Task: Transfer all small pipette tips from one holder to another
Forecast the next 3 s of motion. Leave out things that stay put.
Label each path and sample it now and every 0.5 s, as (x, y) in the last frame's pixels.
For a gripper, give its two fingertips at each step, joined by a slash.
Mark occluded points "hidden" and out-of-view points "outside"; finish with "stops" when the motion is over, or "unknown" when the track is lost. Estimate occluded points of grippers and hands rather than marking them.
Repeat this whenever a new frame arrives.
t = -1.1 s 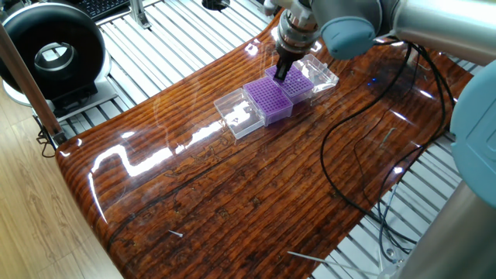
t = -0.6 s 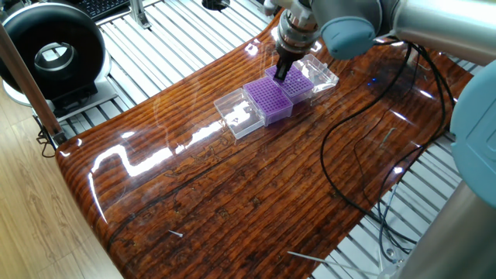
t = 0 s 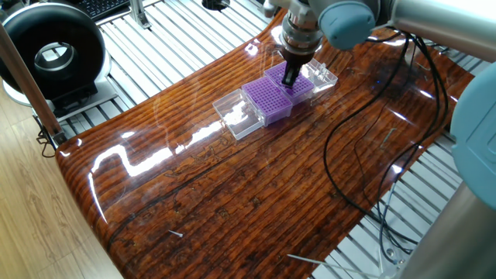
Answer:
gripper: (288, 88)/(292, 80) (291, 88)/(294, 81) (293, 88)/(293, 88) (290, 92)/(290, 92) (275, 98)/(275, 98) (265, 100)/(266, 100) (262, 103)/(262, 103)

